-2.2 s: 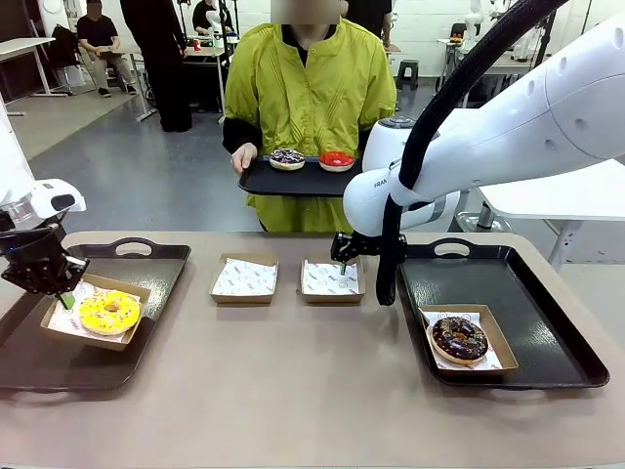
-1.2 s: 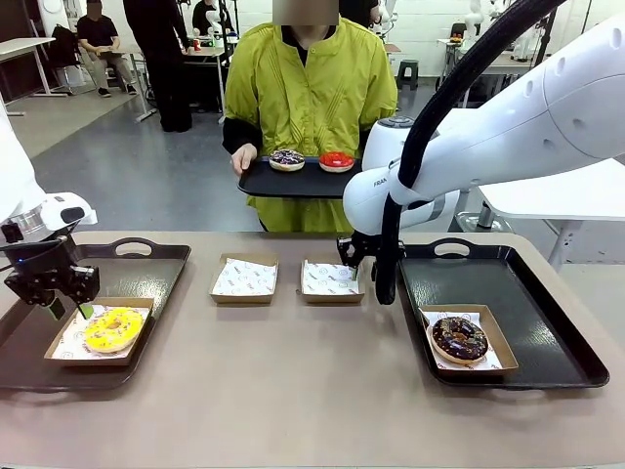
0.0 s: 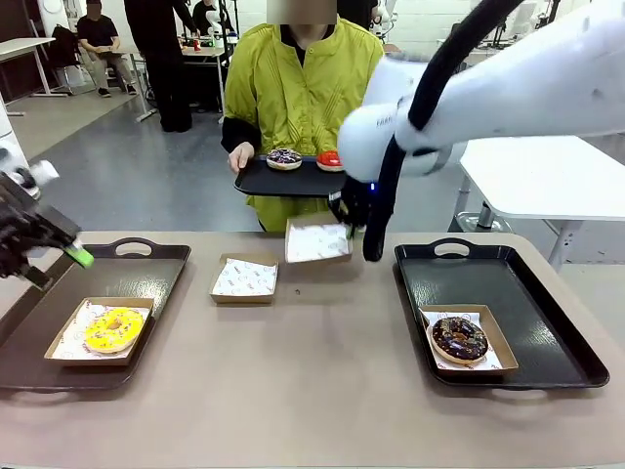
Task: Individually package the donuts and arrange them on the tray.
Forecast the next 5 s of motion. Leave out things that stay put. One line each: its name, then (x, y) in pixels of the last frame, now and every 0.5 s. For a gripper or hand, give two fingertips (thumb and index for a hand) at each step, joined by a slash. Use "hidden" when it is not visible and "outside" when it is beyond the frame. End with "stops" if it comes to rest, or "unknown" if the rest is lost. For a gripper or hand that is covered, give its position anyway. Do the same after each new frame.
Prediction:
red glazed donut: (333, 160) (331, 161) (329, 161) (327, 161) (321, 159) (304, 144) (310, 167) (316, 188) (316, 189) (364, 190) (431, 208)
white-striped chocolate donut: (283, 159) (281, 161) (279, 162) (277, 162) (276, 163) (278, 163) (278, 165) (277, 166) (274, 165) (263, 165) (258, 166)
paper-lined cardboard box: (318, 239) (318, 201) (318, 190) (316, 188) (315, 188) (315, 188) (315, 188) (315, 191) (315, 191) (370, 189) (439, 205)
small black tray: (305, 177) (302, 178) (300, 180) (297, 180) (297, 180) (298, 181) (299, 182) (299, 183) (295, 181) (284, 181) (279, 181)
hand on the left: (241, 166)/(238, 175) (237, 165)/(234, 180) (274, 145)/(285, 141) (307, 154)/(323, 150) (315, 158)/(329, 159) (293, 147)/(320, 140) (285, 174)/(321, 165) (290, 198)/(328, 186) (240, 169)/(235, 183) (221, 175)/(216, 182) (216, 175)/(212, 182)
hand on the right: outside outside (370, 173)/(372, 181) (369, 173)/(371, 181) (368, 173)/(370, 181) (370, 174)/(371, 182) (370, 175)/(371, 183) (370, 176)/(370, 184) (366, 173)/(368, 181) (349, 170)/(354, 181) (345, 175)/(350, 185)
robot's left gripper: (90, 274)/(49, 291) (9, 210)/outside outside outside outside outside outside outside outside outside (106, 176)/(74, 203)
robot's right gripper: (352, 242)/(352, 242) (351, 193)/(351, 193) (350, 186)/(349, 185) (348, 184)/(348, 184) (348, 184)/(347, 184) (348, 184)/(347, 184) (348, 184)/(347, 184) (348, 184)/(347, 184) (348, 184)/(347, 184) (401, 177)/(400, 177) (480, 196)/(480, 196)

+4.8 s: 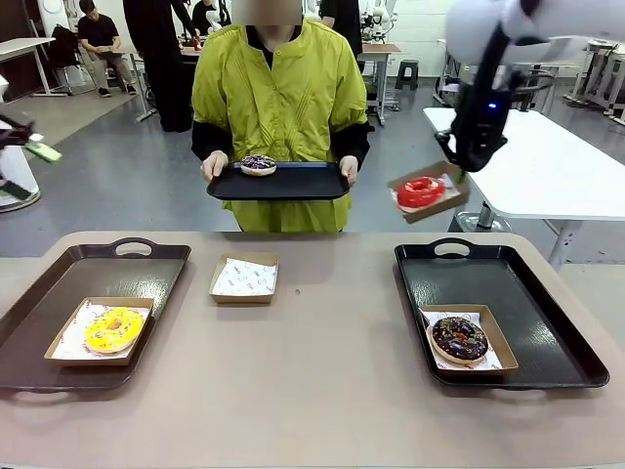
red glazed donut: (421, 193) (446, 229) (447, 233) (447, 235) (447, 235) (446, 244) (445, 252) (453, 260) (458, 265) (459, 271) (458, 273)
white-striped chocolate donut: (258, 165) (259, 166) (272, 164) (282, 163) stops
paper-lined cardboard box: (429, 191) (454, 226) (455, 229) (455, 232) (455, 232) (454, 240) (453, 249) (461, 258) (466, 263) (465, 270) (465, 272)
small black tray: (279, 181) (279, 182) (293, 181) (303, 179) stops
hand on the left: (216, 175)/(212, 182) (216, 176)/(212, 183) (230, 173)/(226, 180) (241, 171)/(236, 178) stops
hand on the right: (345, 175)/(350, 185) (346, 176)/(351, 186) (359, 174)/(364, 184) (369, 173)/(373, 183) stops
robot's left gripper: (60, 166)/(34, 201) (156, 201)/(120, 218) (195, 234)/(157, 233) (220, 268)/(184, 260) (225, 271)/(189, 264) (225, 272)/(189, 264) (229, 273)/(191, 268) (237, 273)/(200, 271) (240, 273)/(203, 273) (235, 276)/(212, 276) (232, 279)/(215, 278)
robot's right gripper: (462, 183)/(462, 183) (486, 220)/(485, 219) (487, 226)/(486, 226) (486, 225)/(486, 225) (486, 225)/(486, 225) (486, 225)/(486, 225) (484, 241)/(483, 241) (487, 253)/(486, 253) (498, 257)/(497, 257) (509, 260)/(479, 256) (516, 260)/(477, 255)

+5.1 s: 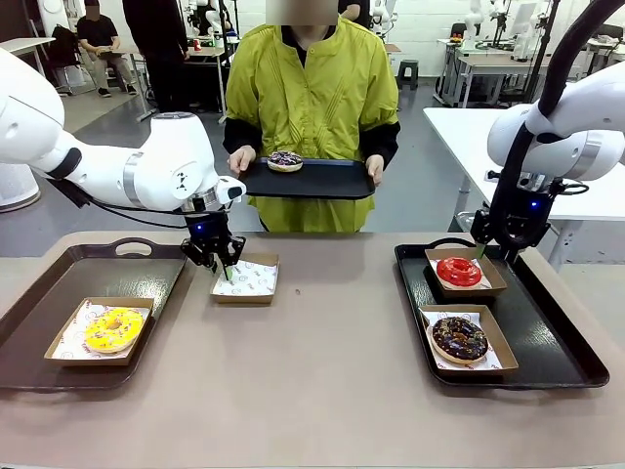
white-striped chocolate donut: (284, 161) (284, 161) (284, 161) (285, 161) (286, 161) (288, 151) (282, 153) (267, 178) (256, 195) (254, 196) (212, 191)
paper-lined cardboard box: (245, 278) (246, 278) (246, 262) (248, 220) (253, 201) (255, 197) (255, 196) (255, 197) (255, 198) (255, 198) (207, 190)
hand on the left: (243, 169)/(239, 176) (243, 169)/(239, 176) (244, 169)/(240, 175) (244, 163)/(239, 171) (265, 163)/(279, 163) (281, 156)/(307, 150) (269, 159)/(302, 150) (247, 183)/(289, 178) (249, 180)/(285, 176) (251, 164)/(262, 164) (241, 171)/(235, 178)
robot's left gripper: (230, 279)/(216, 279) (223, 277)/(222, 277) (222, 265)/(222, 265) (219, 215)/(219, 215) (227, 195)/(226, 195) (228, 194)/(227, 194) (228, 193)/(227, 194) (228, 193)/(227, 194) (228, 194)/(227, 194) (228, 194)/(227, 194) (191, 183)/(190, 184)
robot's right gripper: (515, 260)/(478, 255) (517, 259)/(477, 254) (510, 253)/(476, 237) (571, 262)/(557, 228) (606, 283)/(608, 243) stops

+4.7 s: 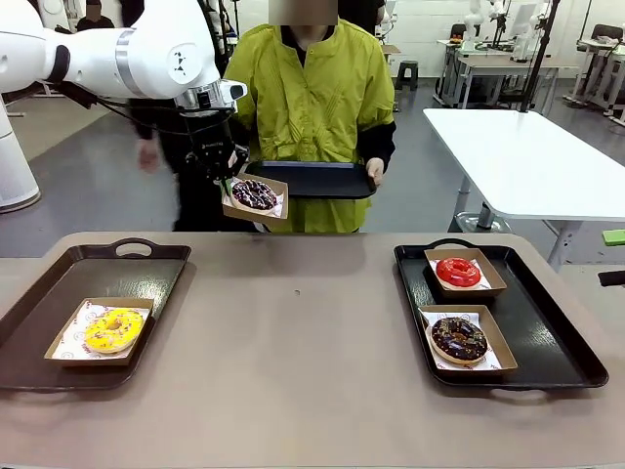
white-striped chocolate donut: (254, 196) (183, 194) (104, 223) (111, 253) (124, 259) (130, 266) stops
paper-lined cardboard box: (255, 198) (175, 192) (96, 221) (103, 250) (117, 256) (123, 264) (125, 269) stops
small black tray: (309, 180) (300, 182) (302, 181) (335, 175) (385, 162) (423, 151) (450, 149) (489, 158) (522, 171) (529, 175) (529, 176)
hand on the left: (242, 164)/(237, 173) (240, 174)/(234, 180) (238, 174)/(232, 181) (271, 173)/(273, 184) (334, 166)/(334, 175) (395, 161)/(396, 169) (454, 164)/(457, 169) (503, 176)/(507, 181) (536, 190)/(543, 200) (543, 192)/(551, 204) (542, 192)/(552, 204)
hand on the right: (371, 176)/(376, 186) (362, 176)/(368, 185) (363, 174)/(369, 183) (381, 163)/(390, 170) (415, 144)/(428, 145) (428, 130)/(445, 129) (438, 129)/(451, 128) (464, 138)/(475, 134) (487, 150)/(499, 145) (491, 155)/(504, 149) (492, 157)/(505, 152)
robot's left gripper: (227, 194)/(227, 194) (139, 180)/(138, 180) (63, 215)/(63, 215) (73, 245)/(73, 245) (89, 249)/(89, 249) (105, 255)/(89, 256) (108, 253)/(88, 254) (117, 243)/(81, 246) (122, 235)/(81, 242) (97, 214)/(59, 239) (2, 193)/outside

